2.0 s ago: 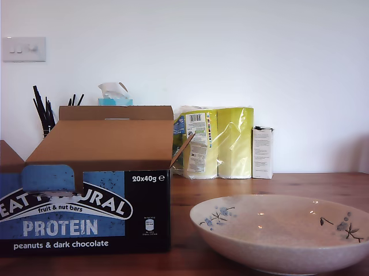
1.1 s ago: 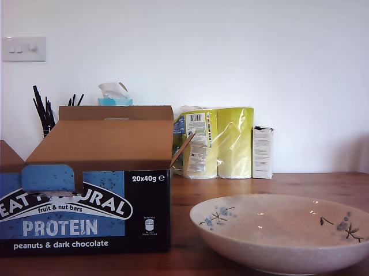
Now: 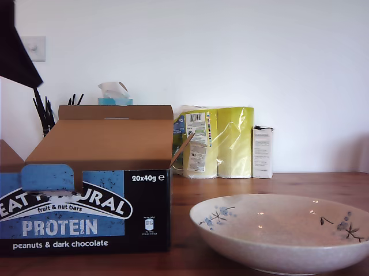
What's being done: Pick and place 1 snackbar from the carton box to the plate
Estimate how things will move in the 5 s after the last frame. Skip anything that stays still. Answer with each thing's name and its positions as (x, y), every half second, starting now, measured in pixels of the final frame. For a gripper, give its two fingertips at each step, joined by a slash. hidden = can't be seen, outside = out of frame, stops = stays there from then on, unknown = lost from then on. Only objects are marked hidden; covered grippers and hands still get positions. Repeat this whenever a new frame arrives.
open Eat Natural carton box: (85, 183) (85, 183) (85, 183) (85, 183) (85, 183) (90, 182) (98, 182) stops
black robot gripper: (35, 87)/(42, 83) (53, 112)/(60, 108) (43, 151)/(51, 149) (44, 183)/(52, 182) (42, 193)/(50, 191) (54, 196)/(65, 195) (75, 186)/(93, 183) (74, 166)/(106, 161) (72, 160)/(118, 156) (75, 187)/(115, 185) (74, 207)/(116, 205)

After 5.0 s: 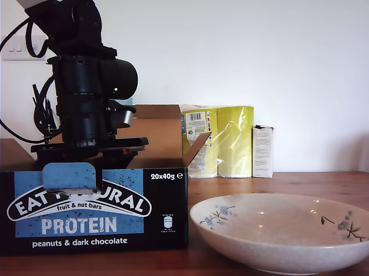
blue wrapped snack bar: hidden hidden (90, 163) (145, 114) (292, 74) (299, 193) (292, 206) (296, 217) (300, 229) stops
open Eat Natural carton box: (99, 182) (99, 182) (99, 182) (99, 182) (99, 182) (93, 182) (87, 182) stops
black robot gripper: (74, 207)/(116, 205) (79, 207)/(102, 206) (79, 166)/(102, 165) (137, 108)/(164, 109) (279, 74)/(313, 63) (292, 183)/(322, 189) (283, 193)/(315, 200) (253, 131)/(271, 134) (222, 70)/(227, 67) outside outside

